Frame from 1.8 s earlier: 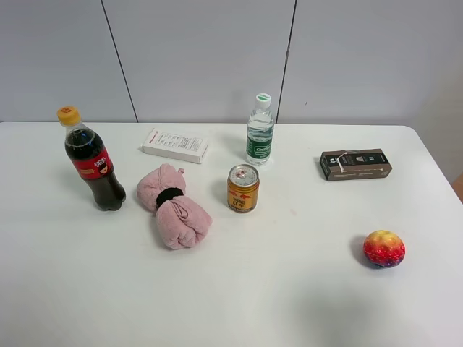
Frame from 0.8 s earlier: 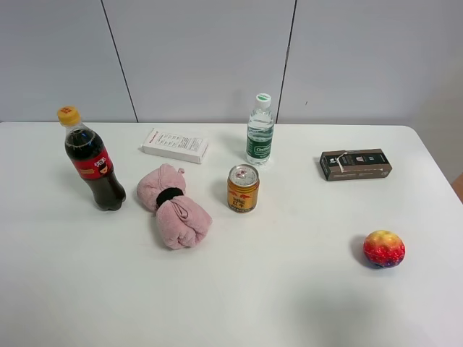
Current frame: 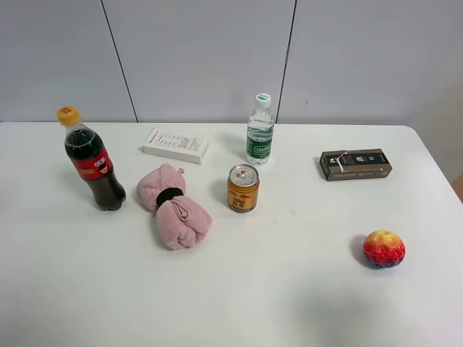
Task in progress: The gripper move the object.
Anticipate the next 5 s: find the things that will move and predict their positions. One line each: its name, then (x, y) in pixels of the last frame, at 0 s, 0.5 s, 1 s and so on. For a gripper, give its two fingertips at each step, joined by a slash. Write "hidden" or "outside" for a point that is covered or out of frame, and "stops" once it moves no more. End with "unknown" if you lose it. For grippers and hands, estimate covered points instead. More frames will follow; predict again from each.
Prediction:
pink rolled towel with black band: (174, 207) (174, 207) (174, 207) (174, 207) (174, 207) (174, 207) (171, 208) (169, 208) (181, 165) (206, 138) (266, 173)
black robot gripper: outside (88, 98)/(20, 126) (160, 136)/(97, 158) (189, 162)/(134, 180) (194, 179)/(144, 199) (198, 195)/(153, 219) (191, 205)/(161, 216) (183, 214)/(168, 213) (200, 170)/(182, 170) (232, 135)/(211, 139) (288, 172)/(269, 174)

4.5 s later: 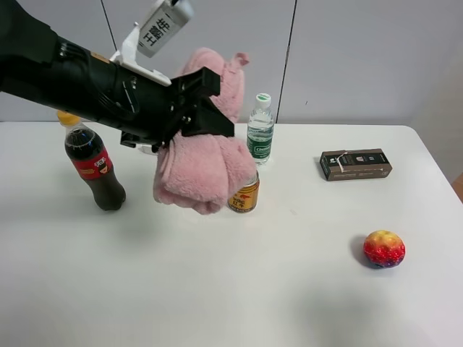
pink rolled towel with black band: (207, 137) (268, 174) (306, 192) (317, 201) (309, 216) stops
black robot gripper: (233, 134)/(212, 137) (290, 173)/(271, 176) (325, 194)/(307, 197) (333, 204)/(316, 206) (326, 217)/(303, 219) (336, 215)/(295, 221) (315, 181)/(270, 189) (269, 123)/(232, 130) (222, 65)/(194, 71) outside outside

